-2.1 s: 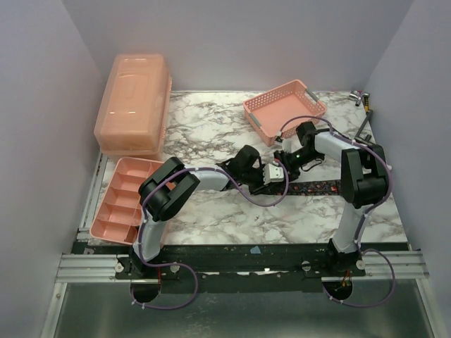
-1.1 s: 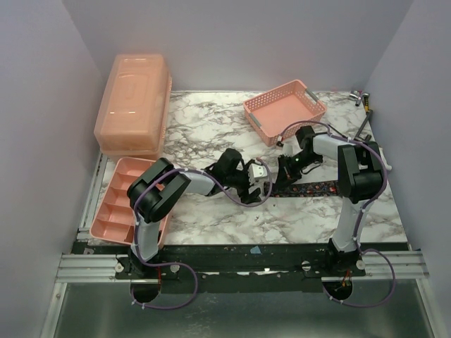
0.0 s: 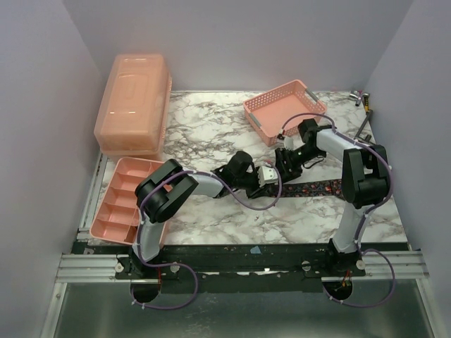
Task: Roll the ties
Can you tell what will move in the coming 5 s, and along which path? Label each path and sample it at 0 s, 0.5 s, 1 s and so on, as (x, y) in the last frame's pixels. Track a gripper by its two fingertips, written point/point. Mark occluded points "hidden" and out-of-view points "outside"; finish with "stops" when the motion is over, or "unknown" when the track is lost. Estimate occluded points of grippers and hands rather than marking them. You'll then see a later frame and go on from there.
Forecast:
robot's left gripper: (267, 188)/(268, 194) (267, 188)/(268, 194) (268, 188)/(269, 194) (265, 185)/(267, 197) (270, 183)/(273, 198) (270, 187)/(271, 193) (270, 186)/(271, 193) (266, 182)/(268, 198) (273, 185)/(274, 204) (276, 184)/(276, 202) (272, 190)/(272, 195)
robot's right gripper: (271, 182)/(278, 184) (273, 189)/(273, 189) (271, 187)/(278, 189) (275, 189)/(275, 189) (277, 190)/(277, 190) (274, 185)/(281, 187) (272, 188)/(275, 189) (280, 194)/(280, 194) stops

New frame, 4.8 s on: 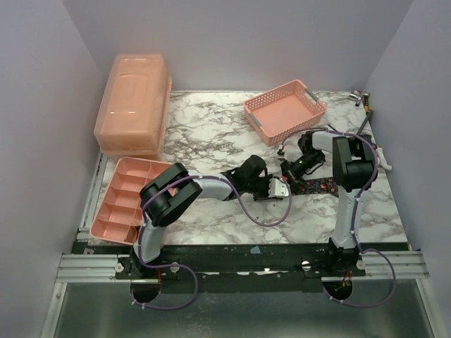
robot's left gripper: (276, 191)/(275, 197) (265, 188)/(265, 193) (265, 189)/(265, 194) (265, 188)/(264, 193) (265, 186)/(265, 191) (265, 183)/(266, 188) (259, 187)/(260, 192) (259, 187)/(260, 192) (259, 187)/(260, 192) (260, 188)/(261, 193) (255, 187)/(257, 201)
robot's right gripper: (280, 196)/(280, 196) (288, 172)/(293, 170) (280, 178)/(281, 178) (284, 185)/(284, 185) (285, 187)/(285, 187) (285, 182)/(285, 182) (284, 177)/(286, 176) (286, 148)/(296, 145) (268, 184)/(274, 186) (264, 184)/(269, 186) (266, 192)/(266, 192)

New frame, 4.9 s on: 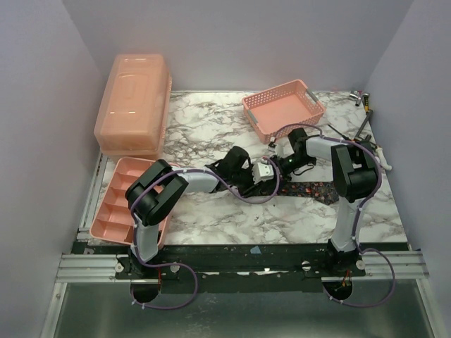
dark floral tie: (304, 190) (302, 187) (297, 187) (295, 187) (292, 186) (291, 185) (291, 185) (292, 183) (291, 187) stops
robot's left gripper: (258, 187)/(260, 194) (250, 185)/(256, 206) (257, 183)/(263, 204) (261, 186)/(264, 201) (261, 189)/(264, 203) (257, 190)/(260, 204) (261, 190)/(262, 192) (256, 189)/(257, 193) (253, 189)/(253, 193) (252, 188)/(253, 195) (251, 187)/(252, 197)
robot's right gripper: (266, 189)/(266, 189) (268, 193)/(268, 193) (268, 197)/(268, 197) (268, 197)/(268, 197) (264, 191)/(264, 191) (263, 194)/(263, 194) (262, 194)/(262, 194) (264, 179)/(266, 179) (269, 185)/(272, 186) (254, 187)/(258, 189) (250, 186)/(254, 189)

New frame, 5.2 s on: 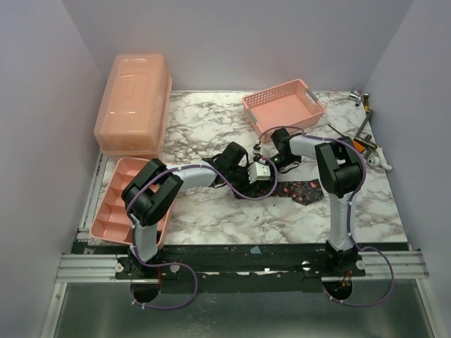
dark floral tie: (290, 190) (290, 190) (290, 190) (291, 189) (292, 187) (292, 187) (292, 187) (288, 187) (289, 187) (298, 184) (300, 184)
robot's left gripper: (251, 187)/(252, 197) (246, 184)/(249, 200) (250, 181)/(253, 199) (257, 188)/(258, 195) (257, 188)/(259, 195) (257, 181)/(260, 199) (265, 181)/(269, 194) (261, 187)/(263, 194) (260, 188)/(262, 196) stops
robot's right gripper: (249, 190)/(253, 192) (254, 194)/(254, 194) (258, 194)/(258, 194) (259, 189)/(264, 191) (258, 186)/(260, 187) (268, 186)/(268, 186) (268, 186)/(268, 186) (272, 184)/(275, 184) (299, 185)/(303, 185) (325, 167)/(332, 166) (274, 179)/(280, 180)

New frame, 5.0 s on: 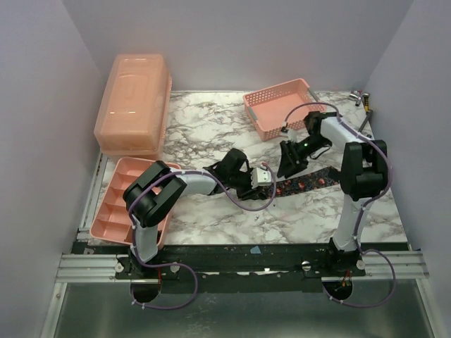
robot's left gripper: (258, 189)/(258, 197) (257, 189)/(258, 196) (256, 187)/(258, 194) (255, 187)/(257, 195) (255, 187)/(257, 195) (255, 186)/(257, 196) (245, 180)/(250, 201) (258, 179)/(260, 193) (260, 188)/(260, 196) (259, 187)/(260, 201) (266, 187)/(268, 197)
robot's right gripper: (277, 176)/(284, 177) (271, 188)/(273, 188) (273, 191)/(275, 192) (269, 188)/(275, 188) (266, 187)/(268, 188) (261, 192)/(263, 193) (264, 194)/(265, 194) stops

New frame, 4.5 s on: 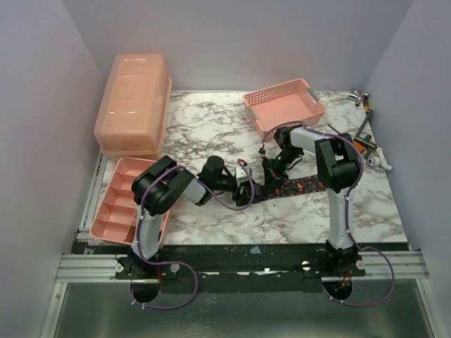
robot's left gripper: (259, 187)/(260, 201) (267, 187)/(268, 197) (270, 184)/(272, 194) (269, 184)/(271, 194) (259, 184)/(263, 195) (253, 187)/(256, 200) (261, 188)/(264, 201) (263, 190)/(265, 197) (263, 189)/(264, 196) (262, 189)/(264, 196) (261, 184)/(263, 199)
robot's right gripper: (266, 194)/(267, 194) (266, 195)/(266, 195) (270, 194)/(270, 194) (271, 194)/(271, 194) (267, 194)/(267, 194) (265, 196)/(265, 196) (264, 196)/(264, 196) (264, 196)/(264, 196) (264, 182)/(271, 183) (262, 189)/(262, 189) (269, 193)/(269, 193)

